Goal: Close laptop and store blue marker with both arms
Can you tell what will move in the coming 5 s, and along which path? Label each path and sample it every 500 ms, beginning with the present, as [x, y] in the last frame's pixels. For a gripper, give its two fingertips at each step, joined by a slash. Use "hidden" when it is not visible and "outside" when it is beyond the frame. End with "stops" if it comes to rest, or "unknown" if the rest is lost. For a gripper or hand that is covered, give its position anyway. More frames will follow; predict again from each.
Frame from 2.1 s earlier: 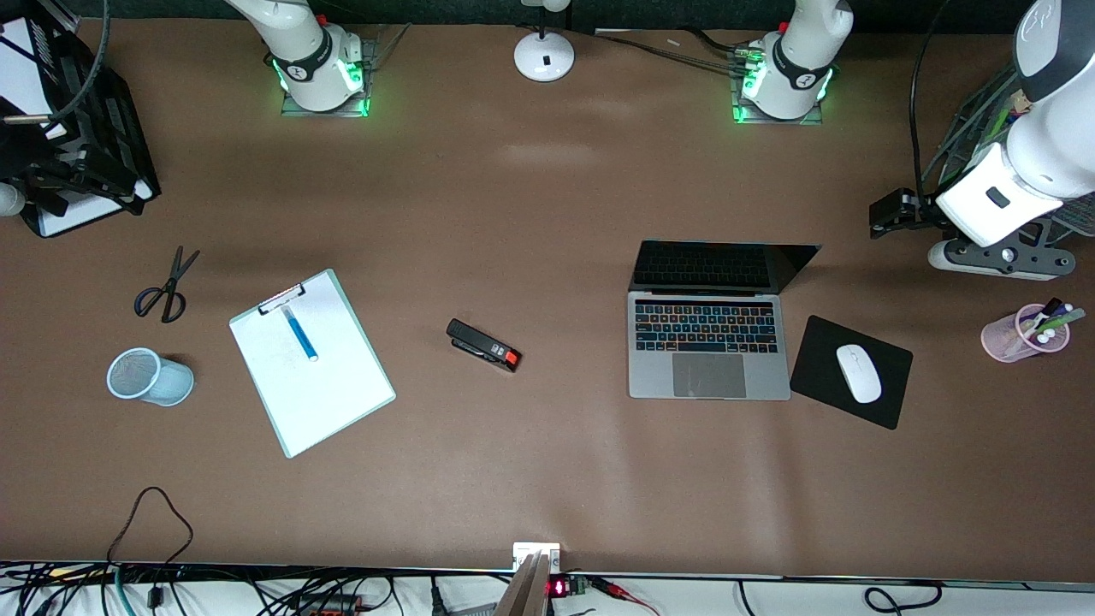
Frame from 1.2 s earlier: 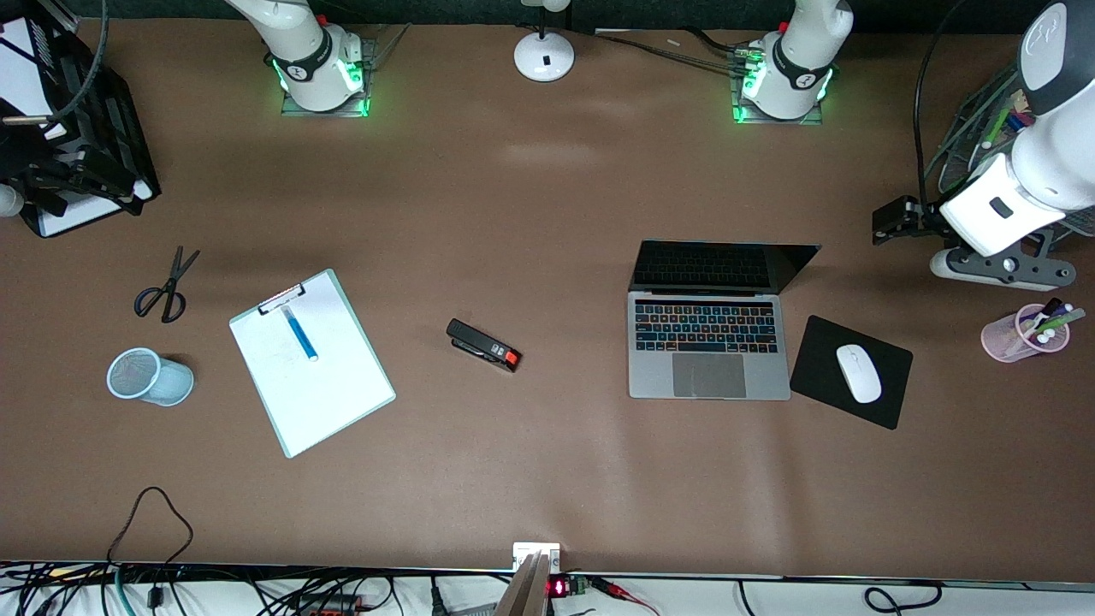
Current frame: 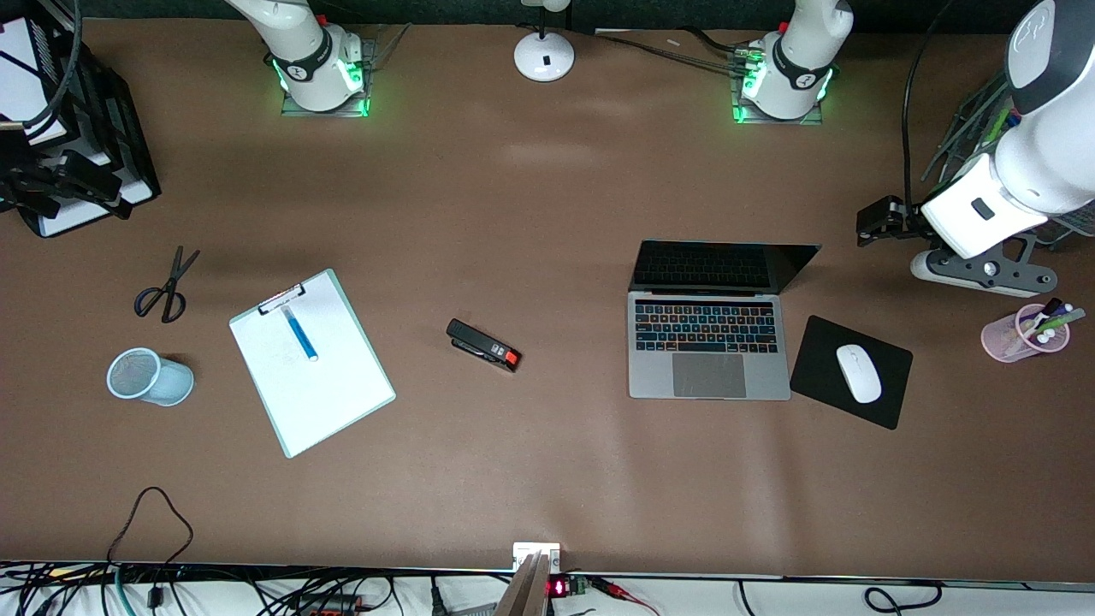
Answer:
robot's left gripper: [859, 243]/[927, 255] [859, 239]/[926, 251] [862, 238]/[929, 249] [863, 238]/[930, 249] [862, 236]/[928, 247] [843, 214]/[874, 220] [791, 208]/[792, 208] [748, 207]/[749, 207] [728, 224]/[729, 224] [722, 250]/[723, 250] [732, 301]/[732, 301]
robot's right gripper: [59, 213]/[125, 213] [87, 233]/[149, 233] [142, 283]/[198, 277] [187, 308]/[242, 296] [201, 313]/[255, 298] [191, 319]/[245, 300] [192, 323]/[246, 303] [207, 327]/[258, 306] [234, 346]/[276, 322] [272, 356]/[301, 334] [288, 358]/[310, 339]

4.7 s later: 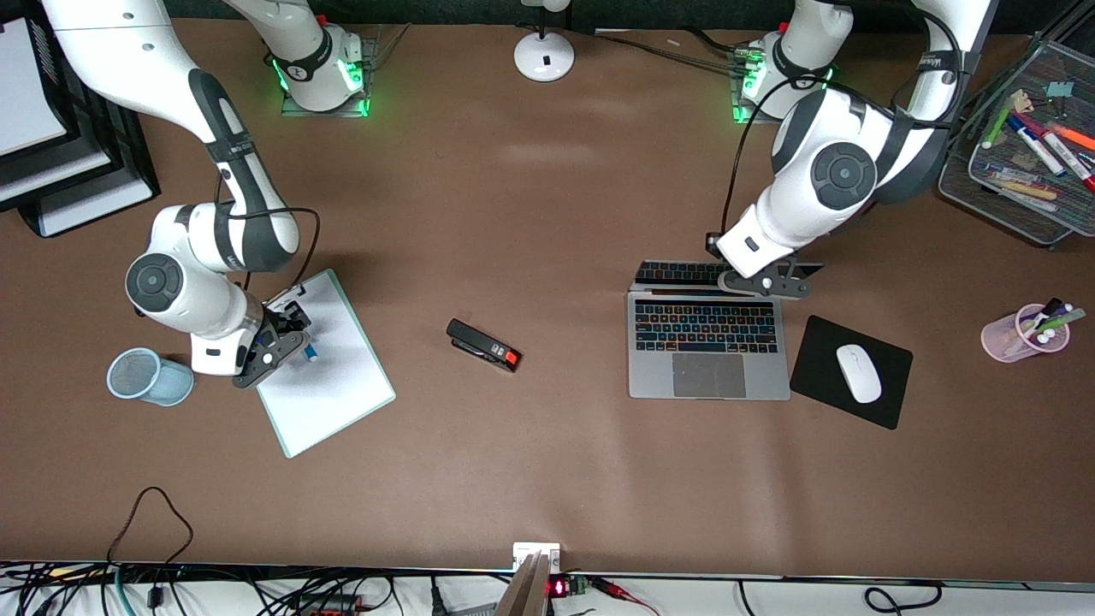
blue marker: [299, 332] hidden hidden hidden hidden hidden hidden [202, 356] [140, 346] [109, 349] [120, 358]
robot's left gripper: [723, 264]/[724, 264] [731, 318]/[732, 318] [721, 356]/[721, 356] [715, 376]/[716, 376] [711, 380]/[712, 380] [711, 382]/[711, 382] [730, 359]/[752, 362] [760, 308]/[818, 315] [810, 252]/[878, 257] [894, 250]/[965, 249] [906, 233]/[975, 234]
robot's right gripper: [277, 356]/[303, 336] [292, 359]/[314, 342] [297, 362]/[316, 347] [302, 361]/[316, 349] [304, 359]/[315, 351] [301, 367]/[308, 361] [264, 373]/[272, 367] [208, 361]/[215, 352] [134, 346]/[140, 336] [123, 359]/[128, 349] [134, 368]/[139, 358]

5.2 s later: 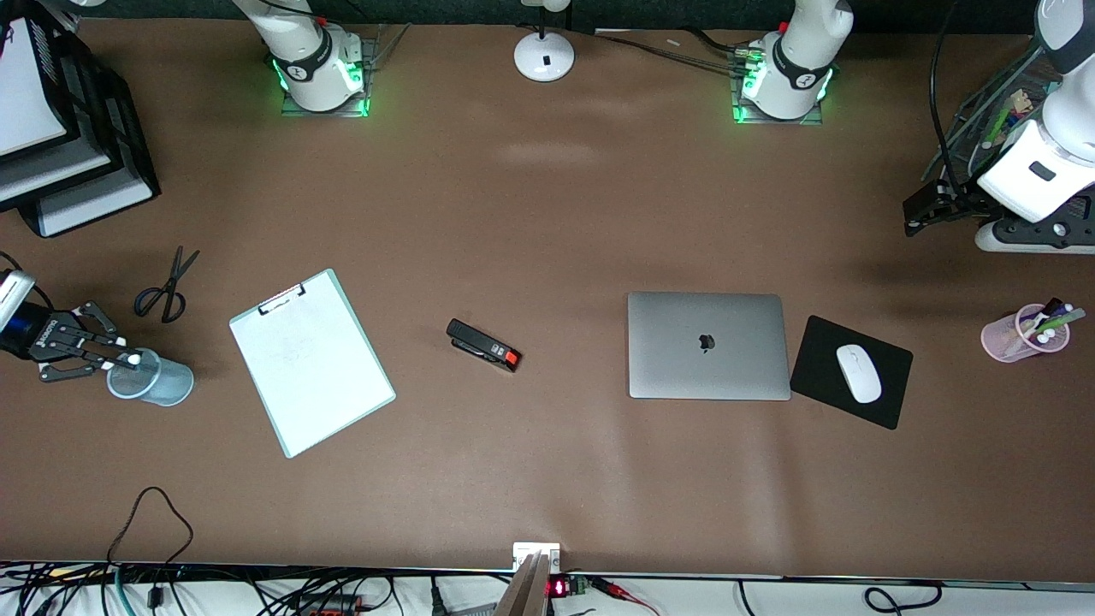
blue marker: [125, 359] [130, 364] [132, 379] stops
robot's right gripper: [140, 366]/[145, 357] [142, 368]/[147, 359] [127, 377]/[145, 345] [109, 386]/[133, 335] [105, 375]/[135, 325] [128, 351]/[172, 308] [155, 326]/[202, 291] [171, 308]/[227, 281] [151, 307]/[212, 284] [91, 305]/[157, 291] [52, 298]/[124, 292]

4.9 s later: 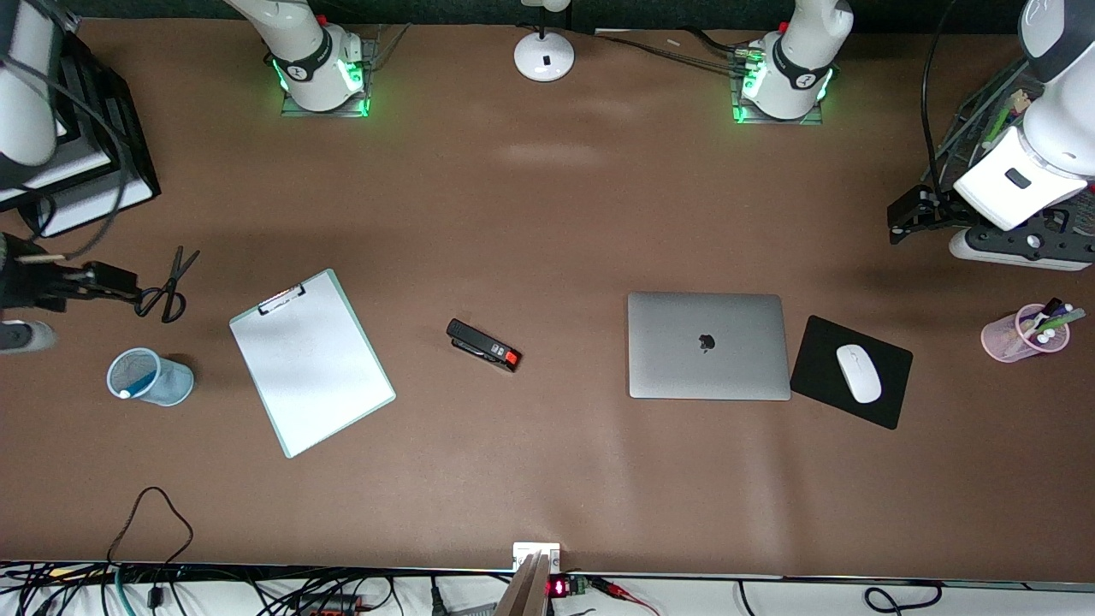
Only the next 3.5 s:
robot's right gripper: [65, 304]/[135, 297] [30, 281]/[106, 276] [38, 250]/[109, 250] [28, 216]/[99, 218] [35, 208]/[105, 208] [30, 205]/[101, 205] [68, 194]/[137, 195] [54, 195]/[125, 189]

